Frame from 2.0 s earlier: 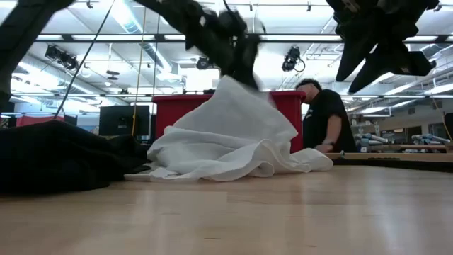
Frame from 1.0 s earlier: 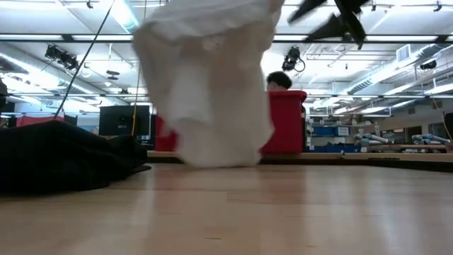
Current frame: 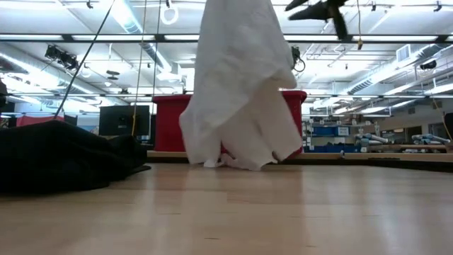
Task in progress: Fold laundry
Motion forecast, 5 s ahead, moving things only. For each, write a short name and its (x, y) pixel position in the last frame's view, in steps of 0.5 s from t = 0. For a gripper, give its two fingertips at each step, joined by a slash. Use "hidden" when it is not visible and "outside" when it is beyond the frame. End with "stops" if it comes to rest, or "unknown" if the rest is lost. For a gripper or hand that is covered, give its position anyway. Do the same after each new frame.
white shirt: (239, 88) (225, 85) (238, 91) (281, 107) (284, 102) (287, 98) (278, 99) (269, 100) (255, 98) (250, 95) (255, 91)
robot's left gripper: outside outside outside outside outside (264, 3)/outside outside outside outside outside outside
robot's right gripper: (286, 13)/(289, 21) (283, 9)/(290, 39) (280, 11)/(280, 13) outside outside outside outside outside/(293, 9) (272, 5)/(281, 19) (235, 12)/(247, 25) (211, 25)/(230, 37)

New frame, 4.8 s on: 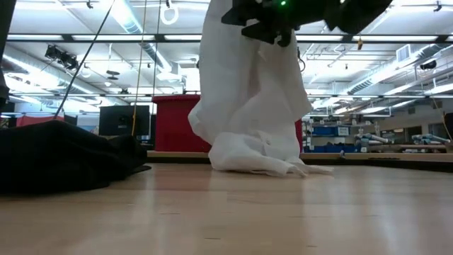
white shirt: (251, 92) (262, 89) (273, 86) (319, 96) (347, 117) (362, 135) (363, 136) (362, 134) (362, 133) (360, 134) (358, 136)
robot's left gripper: outside outside outside outside (235, 35)/(244, 23) (229, 62)/(235, 56) (247, 122)/(247, 122) (249, 142)/(246, 143) (261, 150)/(257, 153) (251, 147)/(248, 149) (250, 150)/(245, 152)
robot's right gripper: (224, 22)/(242, 34) (217, 24)/(223, 27) outside outside (419, 38)/(418, 39) (405, 72)/(404, 74) (370, 75)/(371, 77) (360, 76)/(361, 79) (358, 72)/(359, 75) (358, 71)/(359, 73) (349, 85)/(350, 87)

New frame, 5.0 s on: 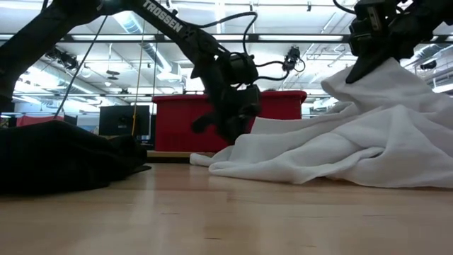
white shirt: (358, 136) (354, 135) (344, 141) (332, 147) (321, 146) (321, 146) (322, 145) (320, 145) (314, 150) (307, 151) (301, 151)
robot's left gripper: (248, 151)/(244, 152) (245, 158)/(240, 160) (223, 165)/(222, 166) (235, 80)/(235, 80) (205, 113)/(203, 112) (201, 149)/(188, 154) (213, 157)/(205, 161) (210, 169)/(210, 169) (190, 165)/(190, 165) (180, 165)/(180, 165) (184, 154)/(184, 154)
robot's right gripper: (348, 84)/(349, 86) (346, 81)/(347, 83) (372, 103)/(373, 104) (377, 115)/(378, 119) (360, 94)/(359, 109) (381, 93)/(383, 104) (384, 98)/(388, 109) (355, 71)/(354, 84) (371, 106)/(380, 108) (338, 93)/(336, 96) (339, 132)/(334, 128)

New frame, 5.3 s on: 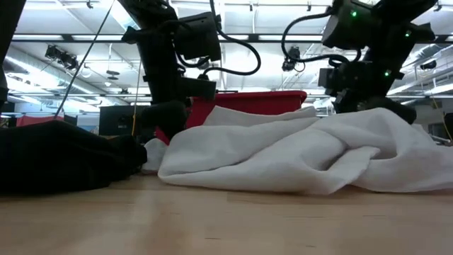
white shirt: (297, 152) (297, 152) (297, 151) (297, 151) (290, 145) (282, 138) (275, 132) (276, 134) (277, 136) (269, 108) (255, 64)
robot's left gripper: (185, 151)/(185, 151) (188, 151)/(188, 152) (186, 154)/(183, 156) (199, 146)/(199, 146) (207, 95)/(207, 95) (220, 12)/(220, 12) (211, 36)/(211, 36) (205, 46)/(205, 46) (204, 52)/(204, 52) outside outside
robot's right gripper: (342, 147)/(336, 142) (349, 141)/(343, 138) (344, 161)/(341, 158) (340, 142)/(340, 142) (334, 98)/(334, 98) (320, 25)/(320, 25) (338, 120)/(337, 121) (342, 148)/(339, 146) (325, 153)/(325, 151) (302, 36)/(302, 36) outside

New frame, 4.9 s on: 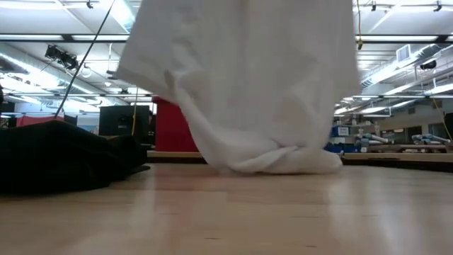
white shirt: (249, 64) (293, 69) (310, 94) (292, 116) (251, 122) (237, 124) (237, 124) (237, 124) (237, 124) (237, 124) (237, 145)
robot's left gripper: outside outside outside outside (167, 104)/(168, 104) (154, 117)/(162, 116) (147, 129)/(161, 126) (101, 128)/(125, 125) (112, 138)/(134, 135) (115, 150)/(134, 146) (182, 156)/(187, 154)
robot's right gripper: outside outside outside (313, 3)/(313, 3) (300, 116)/(300, 116) (288, 114)/(294, 116) (307, 134)/(313, 138) (359, 154)/(364, 157) (377, 149)/(384, 151) (361, 163)/(378, 169) (361, 171)/(374, 176)

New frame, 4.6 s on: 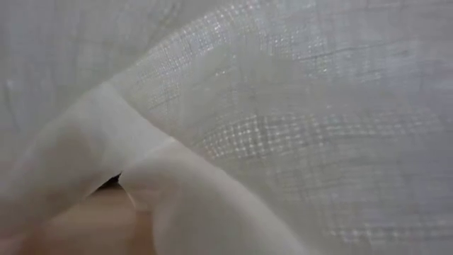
white shirt: (237, 124) (237, 149) (237, 168) (232, 164) (232, 164) (232, 164) (234, 160) (241, 147) (236, 88) (240, 80) (244, 121)
black garment: (57, 157) (51, 158) (47, 159) hidden hidden hidden hidden (42, 159) stops
robot's left gripper: (118, 155)/(136, 152) (184, 151)/(189, 149) (105, 156)/(116, 156) (95, 114)/(106, 114) (85, 132)/(103, 130) (89, 144)/(126, 140) (134, 155)/(135, 154) (164, 63)/(164, 63) (162, 5)/(163, 5) outside (112, 80)/(113, 79)
robot's right gripper: (357, 165)/(375, 172) (364, 171)/(374, 176) (376, 176)/(378, 177) (380, 177)/(382, 178) (375, 173)/(379, 175) (360, 166)/(373, 172) (360, 172)/(361, 173) (327, 84)/(328, 85) (331, 21)/(331, 21) (336, 10)/(336, 10) (392, 81)/(392, 81)

